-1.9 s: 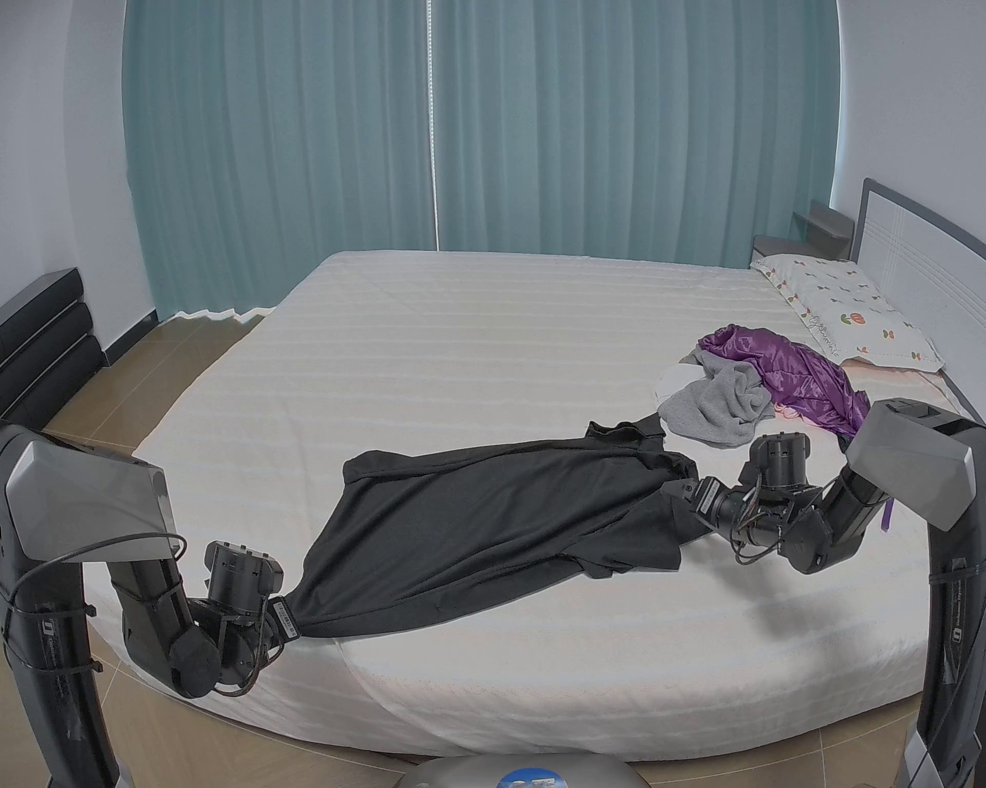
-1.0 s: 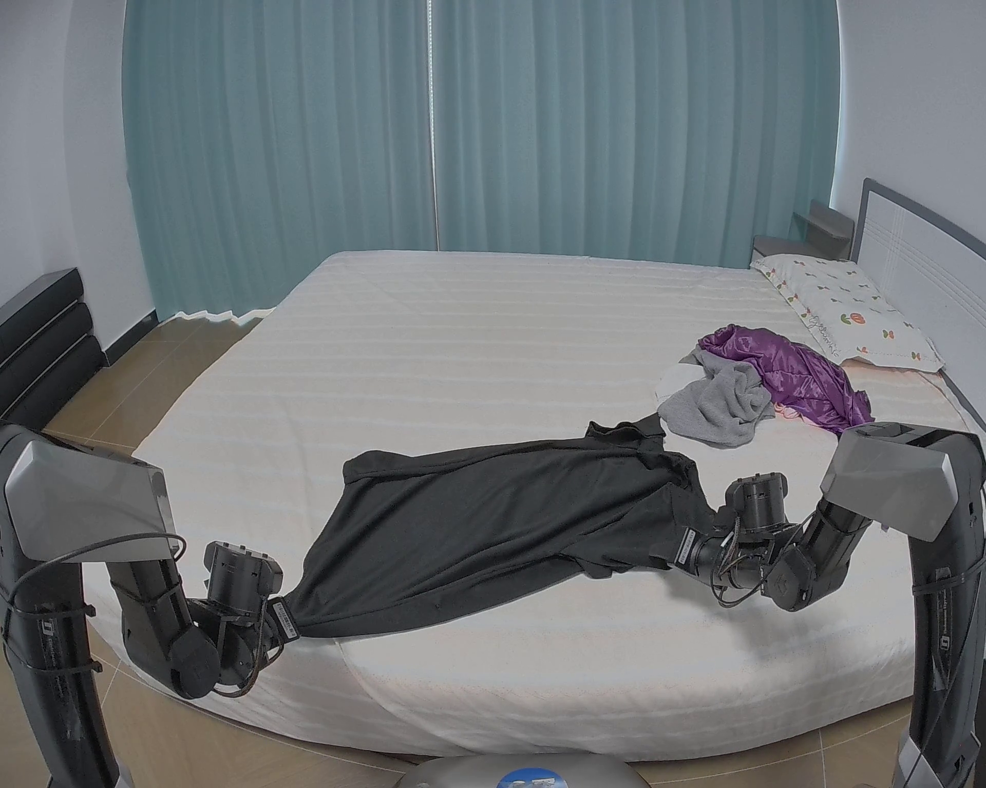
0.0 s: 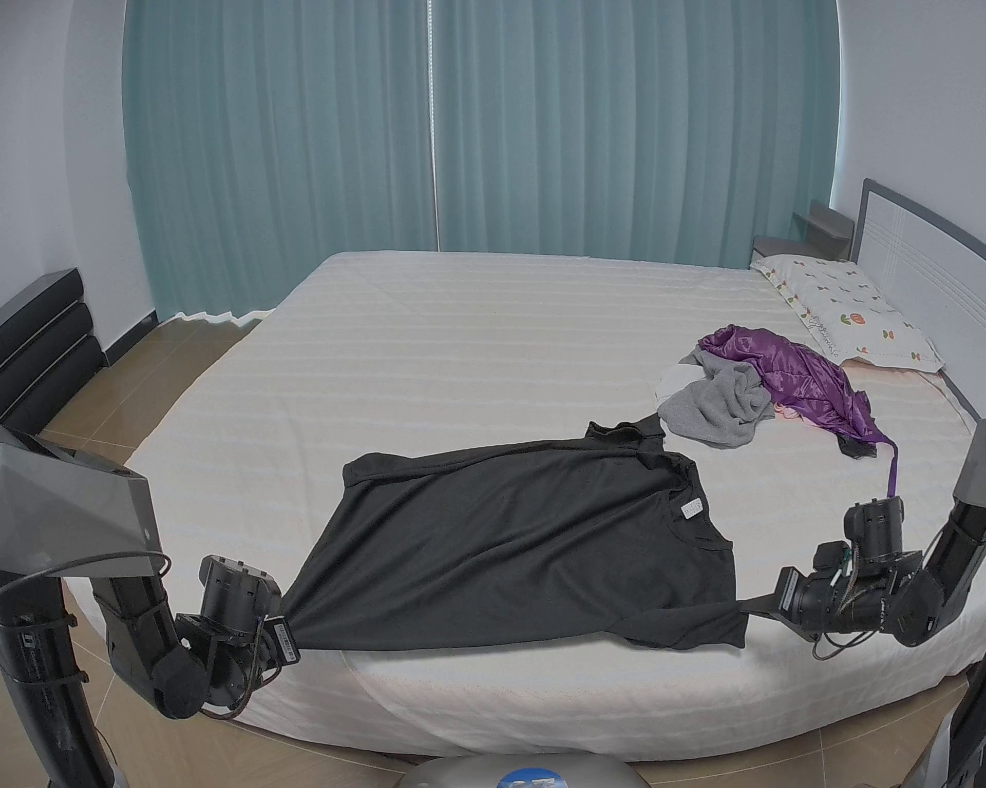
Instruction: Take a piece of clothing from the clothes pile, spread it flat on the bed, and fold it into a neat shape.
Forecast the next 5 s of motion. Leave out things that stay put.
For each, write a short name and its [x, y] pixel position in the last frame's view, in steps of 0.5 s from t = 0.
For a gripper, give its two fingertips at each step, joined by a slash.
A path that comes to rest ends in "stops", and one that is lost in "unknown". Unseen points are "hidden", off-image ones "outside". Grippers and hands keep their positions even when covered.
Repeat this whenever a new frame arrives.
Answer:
black T-shirt: [516, 549] [528, 568] [528, 572] [528, 575] [528, 579] [535, 579] [533, 582] [530, 583] [543, 586] [550, 601] [555, 620]
robot's left gripper: [261, 633]/[265, 632] [264, 664]/[268, 664] [266, 668]/[270, 667] [267, 666]/[272, 666] [268, 670]/[273, 670] [272, 671]/[276, 671] [249, 659]/[316, 648] [252, 618]/[316, 592] [258, 609]/[320, 580] [274, 604]/[337, 574] [320, 559]/[378, 525]
robot's right gripper: [744, 607]/[746, 608] [773, 645]/[775, 646] [763, 672]/[772, 674] [726, 629]/[772, 643] [742, 632]/[745, 632] [769, 639]/[772, 640] [737, 615]/[781, 636] [740, 594]/[776, 628] [741, 589]/[776, 624] [740, 588]/[775, 622] [732, 593]/[767, 627]

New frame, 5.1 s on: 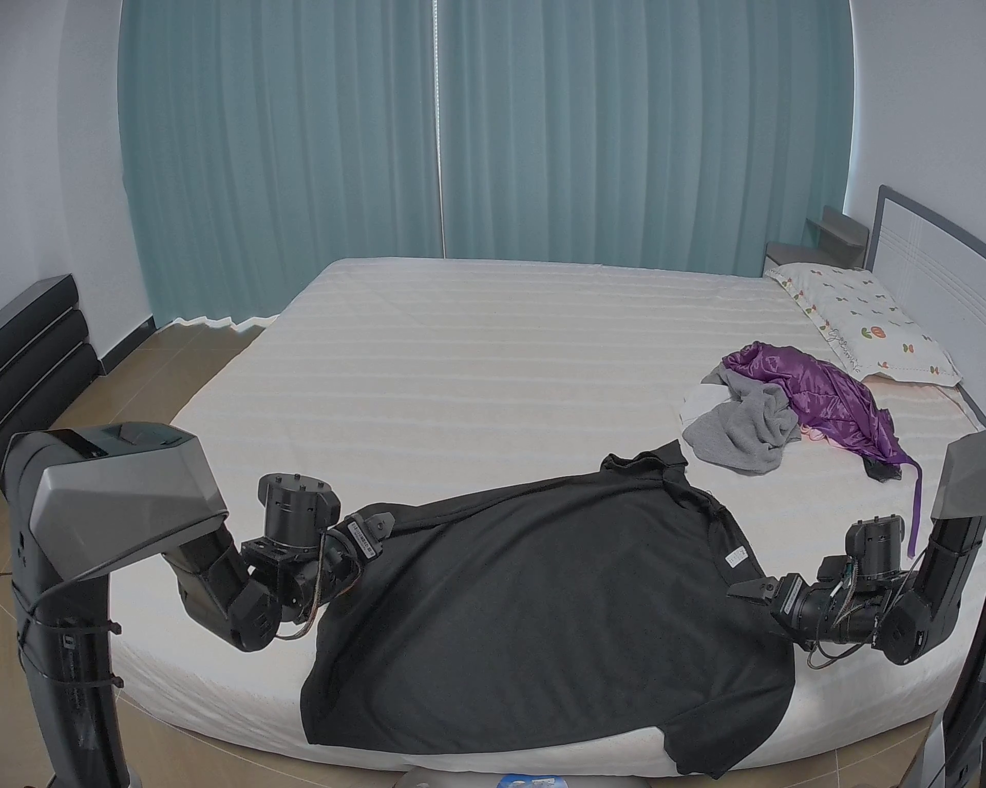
black T-shirt: [556, 623] [556, 623] [556, 623] [552, 617] [545, 609] [541, 606] [541, 606] [542, 606] [545, 594] stops
robot's left gripper: [327, 551]/[384, 517] [341, 538]/[393, 505] [349, 525]/[384, 502] [347, 482]/[350, 479] [336, 441]/[339, 438] [329, 429]/[332, 427] [323, 436]/[326, 434] [326, 442]/[329, 440] [330, 428]/[333, 426] [334, 433]/[337, 430] [338, 443]/[341, 441]
robot's right gripper: [731, 593]/[766, 628] [730, 594]/[765, 629] [733, 593]/[767, 629] [733, 591]/[767, 627] [725, 534]/[757, 572] [688, 473]/[729, 503] [660, 484]/[708, 493] [696, 475]/[699, 475] [730, 450]/[732, 451] [738, 440]/[740, 441] [732, 449]/[735, 451]

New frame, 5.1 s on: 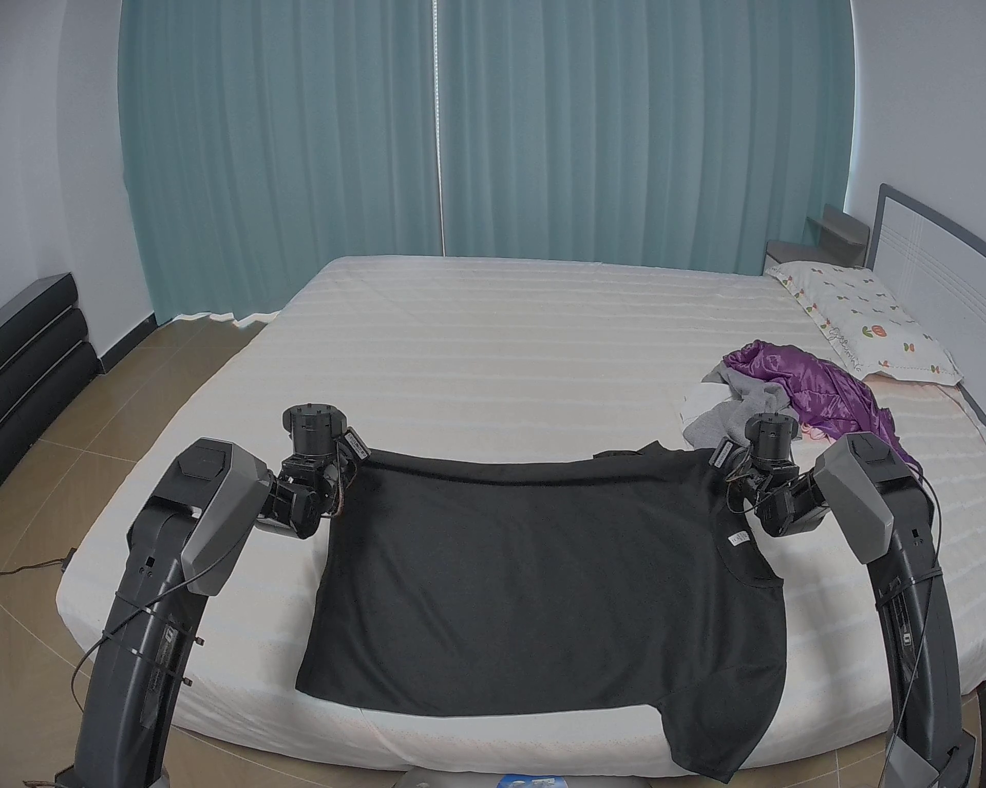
black T-shirt: [549, 593] [549, 594] [549, 594] [548, 578] [543, 565] [523, 566] [516, 573] stops
robot's left gripper: [336, 446]/[343, 441] [312, 466]/[357, 434] [293, 509]/[341, 473] [288, 594]/[338, 551] [300, 612]/[348, 564] [298, 623]/[348, 577] [257, 656]/[311, 620] [260, 655]/[309, 623] [266, 657]/[269, 656] [257, 660]/[261, 659] [258, 658]/[261, 656]
robot's right gripper: [727, 449]/[738, 456] [717, 437]/[756, 467] [729, 483]/[766, 517] [749, 557]/[781, 595] [749, 581]/[777, 621] [747, 586]/[776, 626] [747, 578]/[775, 616] [743, 597]/[772, 635] [744, 601]/[773, 638] [742, 616]/[776, 648] [717, 617]/[757, 642]

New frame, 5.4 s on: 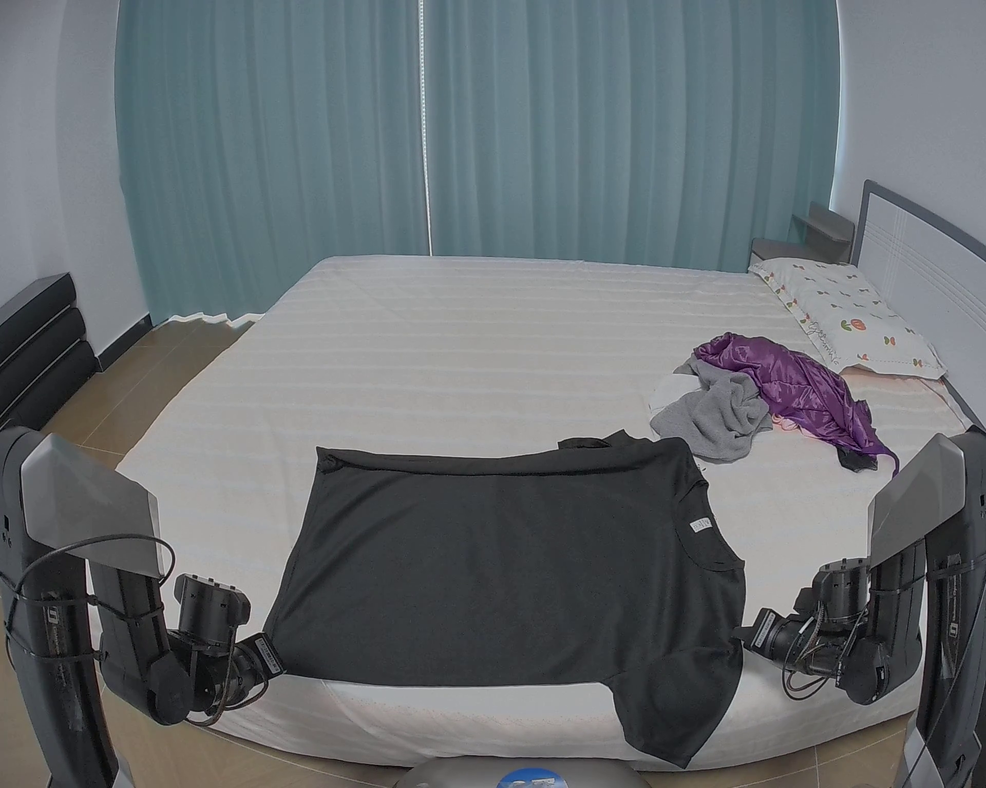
robot's left gripper: [258, 659]/[261, 657] [256, 665]/[259, 664] [259, 644]/[262, 642] [267, 626]/[270, 624] [271, 629]/[274, 628] [273, 631]/[276, 629] [272, 631]/[275, 629] [272, 631]/[275, 629] [271, 630]/[274, 628] [264, 631]/[267, 630] [257, 643]/[260, 642]
robot's right gripper: [736, 632]/[738, 634] [762, 637]/[764, 638] [756, 605]/[758, 606] [737, 572]/[740, 574] [725, 572]/[760, 600] [705, 618]/[745, 636] [693, 631]/[735, 647] [702, 636]/[722, 643] [722, 640]/[725, 641] [753, 638]/[756, 639] [764, 646]/[766, 646]

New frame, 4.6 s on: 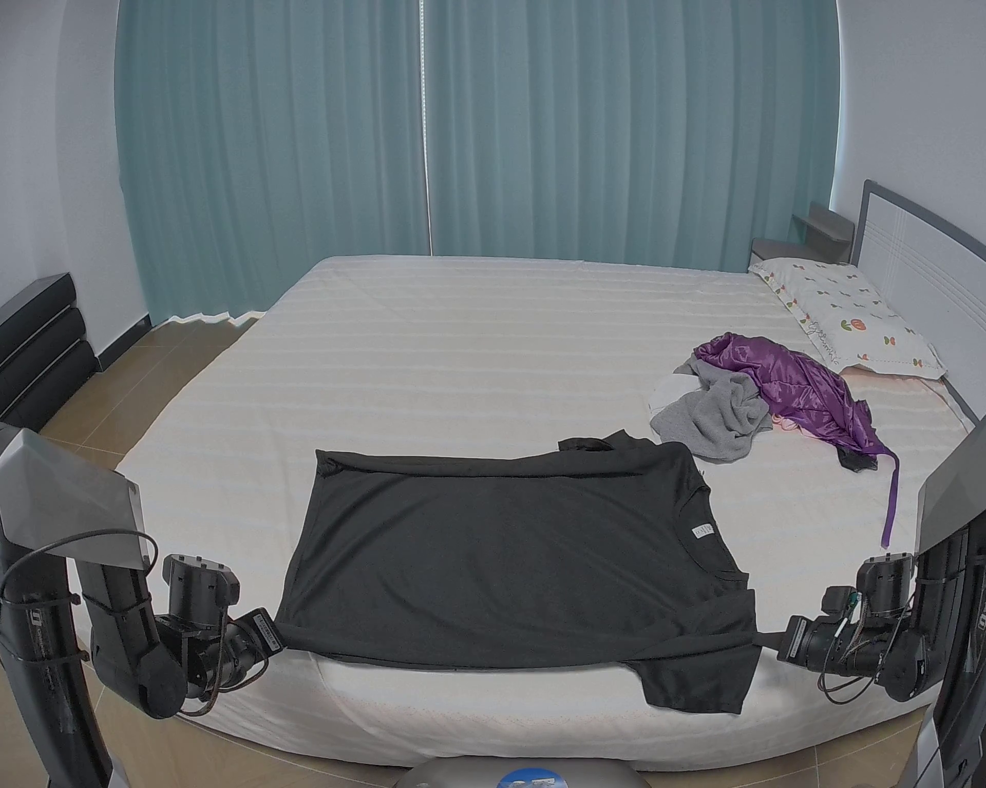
black T-shirt: [522, 565] [524, 568] [525, 582] [530, 594] [543, 591] [542, 589] [542, 589] stops
robot's left gripper: [263, 632]/[266, 630] [255, 646]/[259, 645] [239, 664]/[242, 663] [223, 685]/[227, 685] [230, 688]/[234, 688] [272, 680]/[320, 677] [293, 668]/[360, 674] [320, 644]/[324, 644] [311, 613]/[315, 613] [291, 636]/[350, 628] [298, 651]/[355, 646]
robot's right gripper: [757, 639]/[759, 640] [764, 651]/[767, 651] [775, 672]/[778, 672] [785, 687]/[788, 687] [796, 685]/[798, 685] [791, 663]/[794, 663] [783, 656]/[786, 657] [781, 653]/[783, 653] [780, 633]/[782, 633] stops

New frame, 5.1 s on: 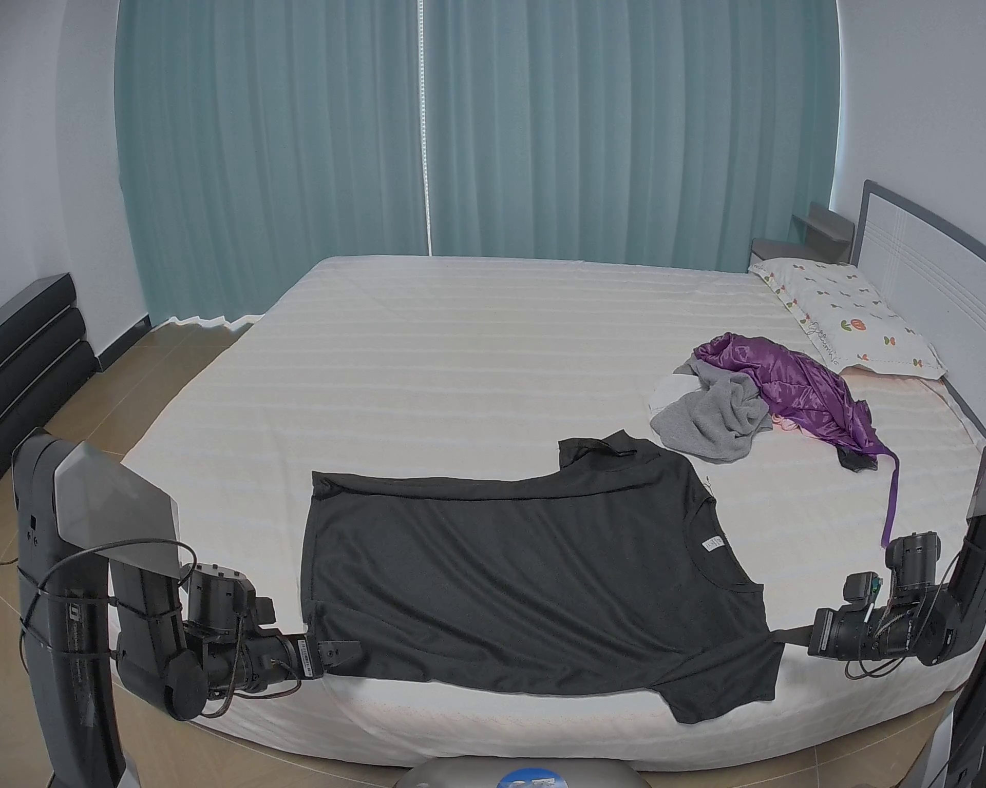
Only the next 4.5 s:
black T-shirt: [544, 582] [544, 582] [538, 587] [533, 592] [529, 601] [533, 615] [533, 624] [532, 610] [528, 576] [527, 576]
robot's left gripper: [299, 647]/[356, 644] [313, 654]/[316, 654] [289, 663]/[292, 663] [268, 667]/[271, 667] [255, 683]/[259, 683] [259, 709]/[262, 709] [251, 728]/[255, 728] [254, 691]/[257, 690] [257, 614]/[260, 612] [258, 608]/[262, 606]
robot's right gripper: [777, 637]/[779, 638] [777, 637]/[779, 637] [780, 645]/[782, 645] [783, 665]/[785, 665] [791, 687]/[793, 687] [793, 710]/[795, 710] [800, 715]/[802, 715] [806, 689]/[808, 689] [803, 626]/[805, 626] [799, 617]/[801, 618]

